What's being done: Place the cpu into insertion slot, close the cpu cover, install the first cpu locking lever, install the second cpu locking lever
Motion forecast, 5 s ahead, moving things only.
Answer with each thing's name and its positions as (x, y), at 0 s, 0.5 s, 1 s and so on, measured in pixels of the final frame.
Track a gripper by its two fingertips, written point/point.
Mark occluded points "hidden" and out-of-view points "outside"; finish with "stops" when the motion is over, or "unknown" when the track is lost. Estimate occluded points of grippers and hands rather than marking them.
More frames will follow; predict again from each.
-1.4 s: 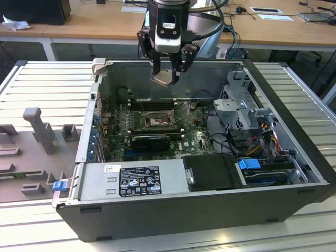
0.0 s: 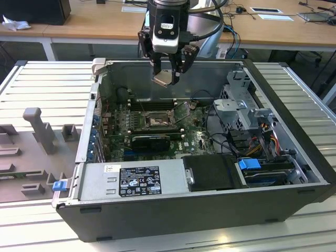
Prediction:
gripper: (174, 84)/(159, 77) (174, 84)/(159, 77) (174, 84)/(159, 77) (174, 85)/(159, 77) (174, 86)/(160, 77) (173, 86)/(161, 78) (173, 87)/(161, 78) (173, 87)/(162, 78) (173, 89)/(162, 79) (172, 91)/(163, 81) (172, 92)/(164, 82)

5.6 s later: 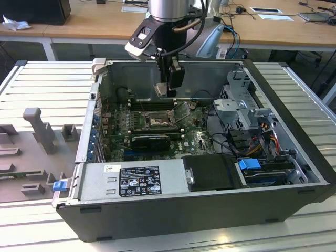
silver CPU chip: (164, 89) (163, 94) (163, 98) (161, 100) (160, 103) (159, 106) (158, 110) (158, 113) (158, 114) (158, 116) (158, 117)
gripper: (171, 97)/(165, 86) (170, 101)/(165, 90) (168, 106)/(165, 94) (166, 108)/(163, 97) (164, 111)/(162, 100) (163, 113)/(161, 102) (162, 118)/(159, 107) (161, 121)/(159, 110) (161, 122)/(159, 112) stops

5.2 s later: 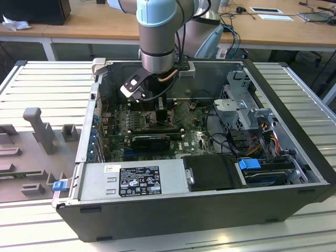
gripper: (161, 125)/(159, 115) (161, 126)/(160, 115) (161, 126)/(160, 115) (161, 127)/(159, 115) (161, 127)/(159, 115) (161, 126)/(160, 116) (161, 127)/(159, 114) (161, 125)/(160, 112) (161, 120)/(160, 116) (160, 117)/(160, 117) (161, 117)/(161, 117)

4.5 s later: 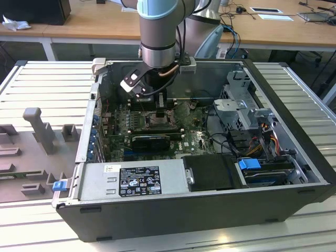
gripper: (160, 117)/(160, 117) (161, 117)/(161, 117) (162, 116)/(162, 116) (163, 115)/(163, 115) (165, 115)/(165, 115) (166, 109)/(166, 109) (169, 109)/(169, 109) (169, 108)/(169, 108) (171, 108)/(171, 108) (178, 107)/(177, 107) (186, 106)/(186, 106)

